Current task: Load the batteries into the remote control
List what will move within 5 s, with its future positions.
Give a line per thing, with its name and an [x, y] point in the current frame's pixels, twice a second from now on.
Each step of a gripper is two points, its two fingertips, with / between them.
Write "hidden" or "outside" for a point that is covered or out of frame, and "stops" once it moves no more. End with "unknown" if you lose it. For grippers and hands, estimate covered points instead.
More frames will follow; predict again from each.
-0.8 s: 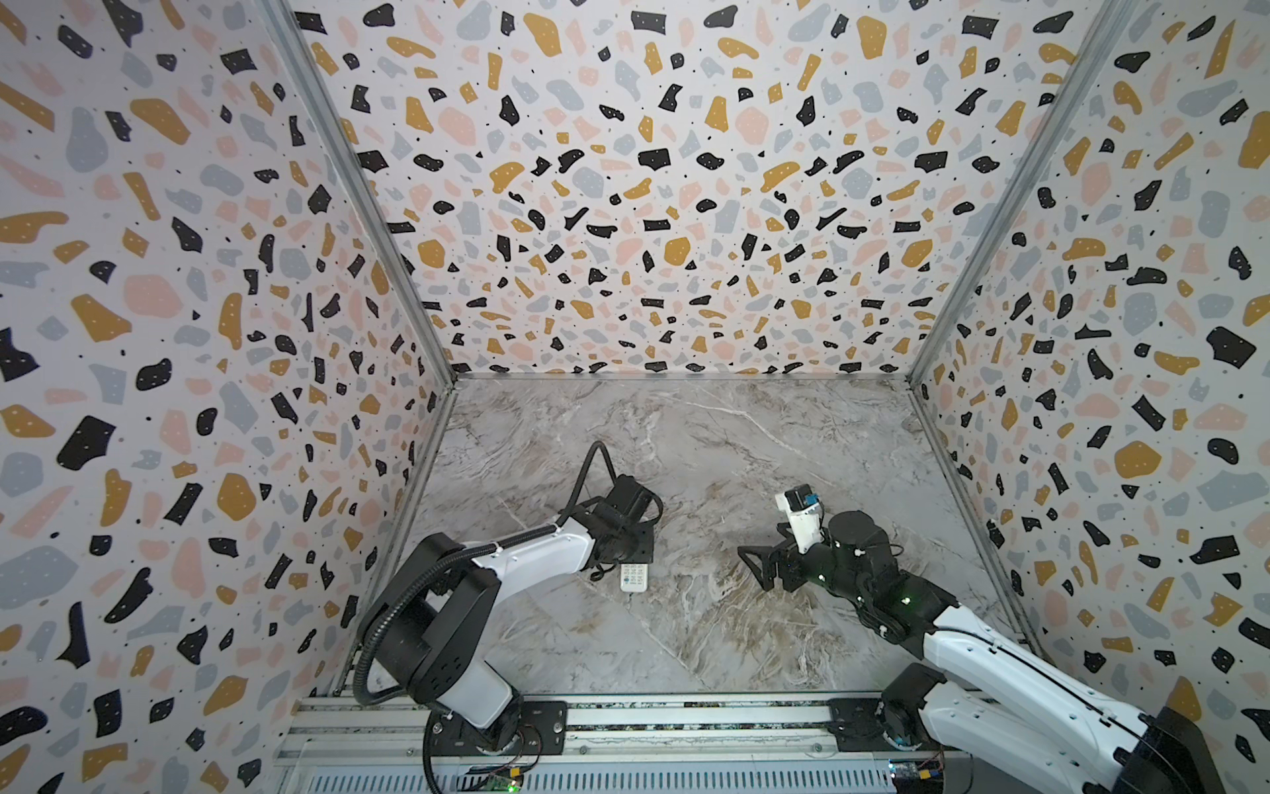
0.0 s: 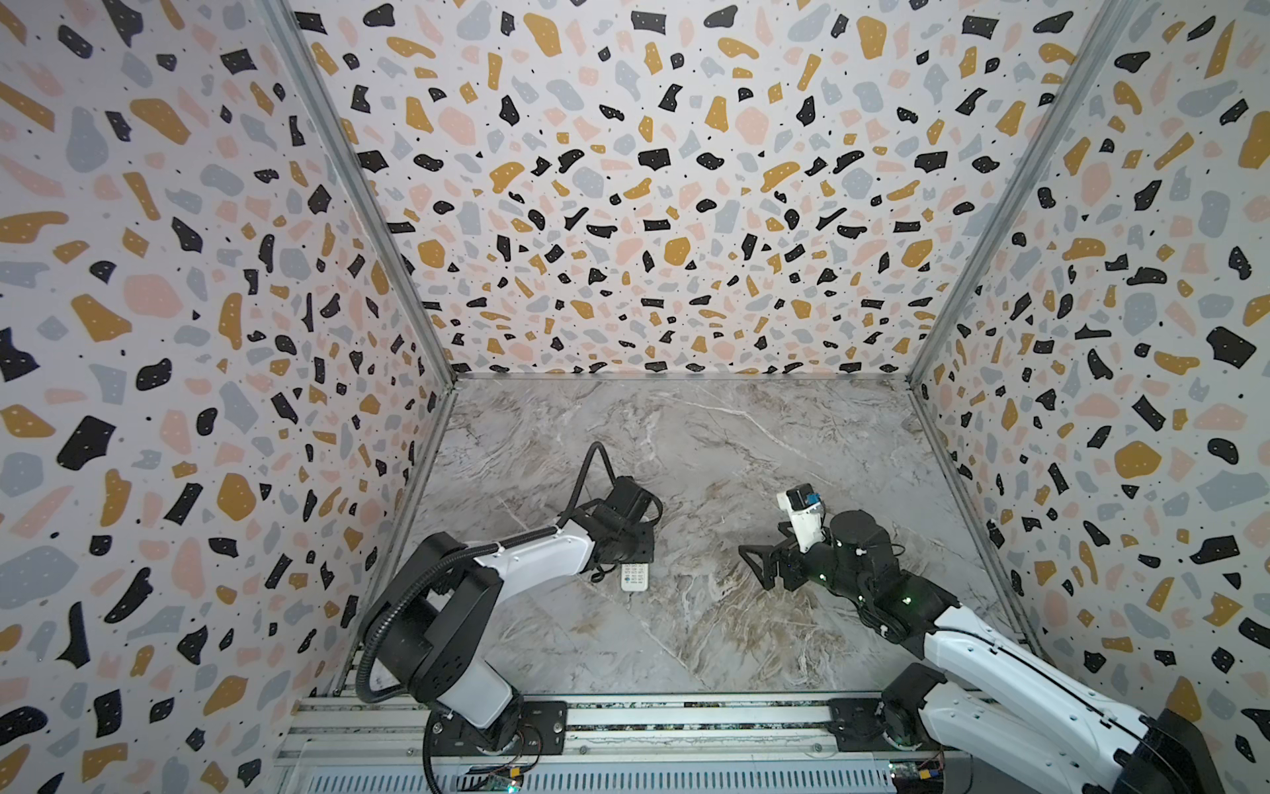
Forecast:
robot's left gripper: [627, 547]/[652, 546] [627, 548]/[652, 548] [624, 544]/[657, 543] [601, 536]/[651, 535] [554, 520]/[607, 515] [511, 530]/[567, 514] [482, 540]/[537, 514] [467, 539]/[523, 510] [456, 551]/[512, 524] [451, 546]/[504, 517] [447, 534]/[499, 505]
robot's right gripper: [740, 549]/[778, 527] [744, 546]/[782, 524] [748, 546]/[786, 524] [753, 544]/[793, 524] [782, 518]/[830, 506] [827, 508]/[880, 511] [839, 525]/[894, 528] [841, 516]/[898, 515] [842, 505]/[900, 505] [840, 501]/[897, 500] [826, 495]/[879, 489]

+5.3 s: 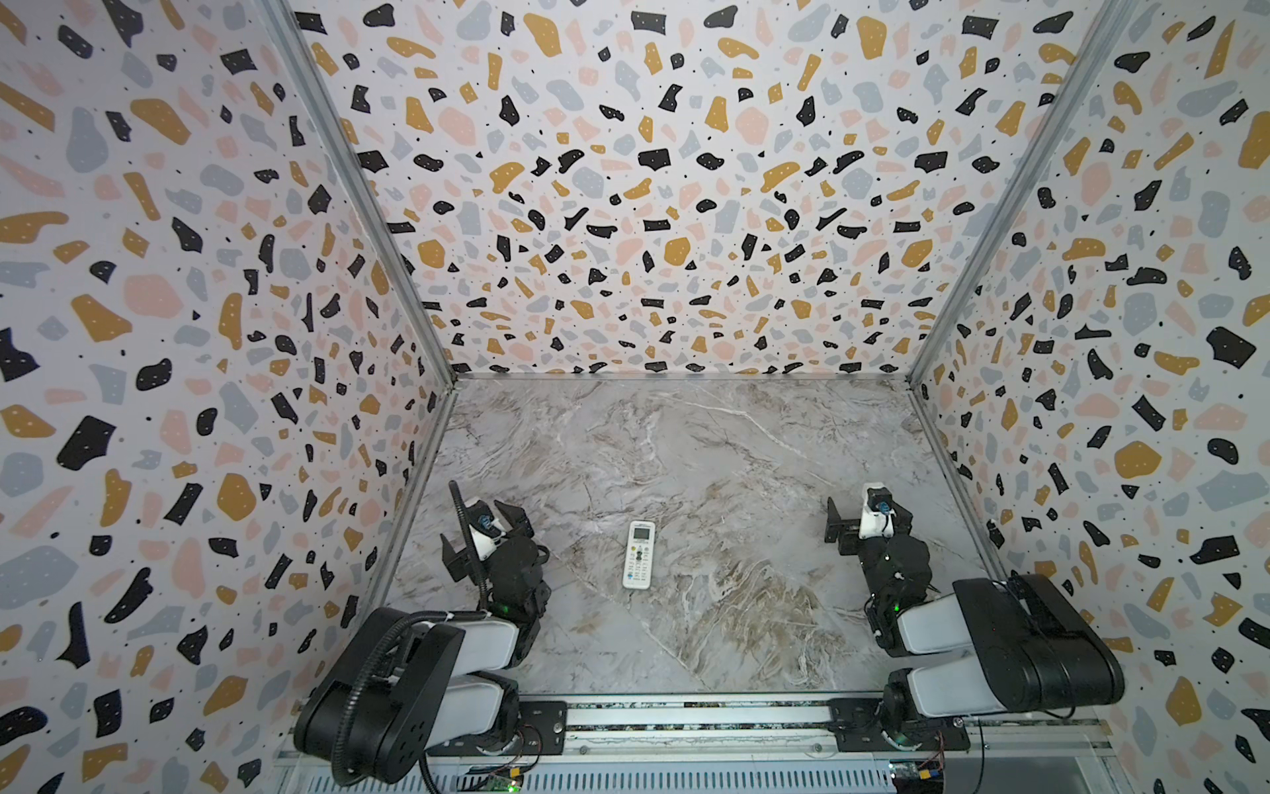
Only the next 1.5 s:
robot's left gripper: [443, 536]/[494, 504] [459, 511]/[512, 488] stops

